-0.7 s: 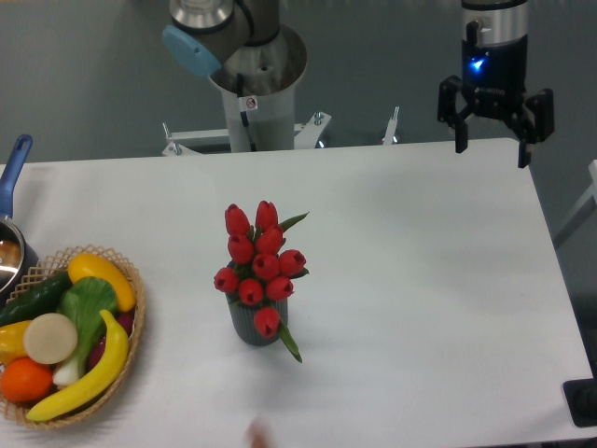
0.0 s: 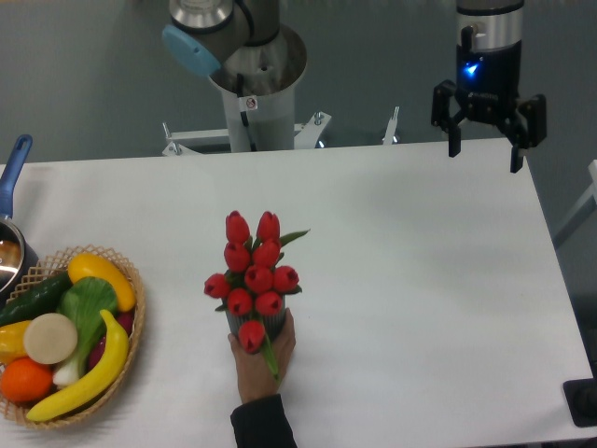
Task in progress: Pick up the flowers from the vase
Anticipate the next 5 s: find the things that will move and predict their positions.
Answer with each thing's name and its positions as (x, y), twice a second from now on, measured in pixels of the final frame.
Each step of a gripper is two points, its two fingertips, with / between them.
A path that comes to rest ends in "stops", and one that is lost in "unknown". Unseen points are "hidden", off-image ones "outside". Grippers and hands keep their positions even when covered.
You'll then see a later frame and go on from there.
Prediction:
red tulip bouquet: (254, 282) (253, 284) (253, 287) (253, 287) (253, 287) (253, 287) (253, 287) (249, 287) (240, 283) (231, 268) (235, 245)
gripper: (511, 170)/(454, 155) (480, 184)/(421, 171) (404, 231)/(350, 208) (339, 263)/(291, 229) (308, 279)/(263, 240) (290, 295)/(249, 254) (272, 307)/(233, 264) (264, 317)/(226, 272) (250, 311)/(229, 286) (244, 294)/(222, 269) (240, 272)/(214, 245)

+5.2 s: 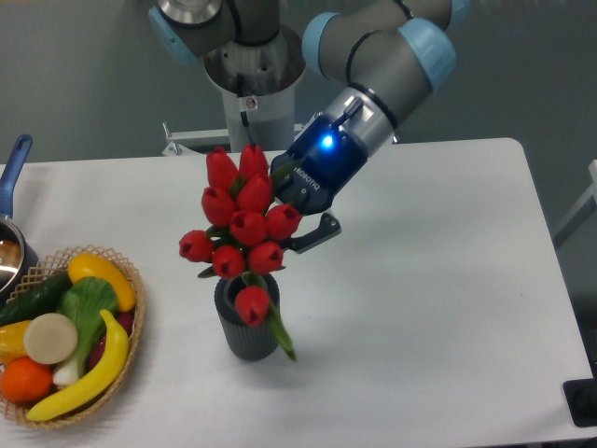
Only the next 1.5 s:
red tulip bouquet: (243, 233) (308, 217) (422, 198) (492, 204)
gripper: (250, 264)/(222, 238) (308, 243)/(274, 217) (408, 221)/(381, 206) (477, 227)/(447, 214)

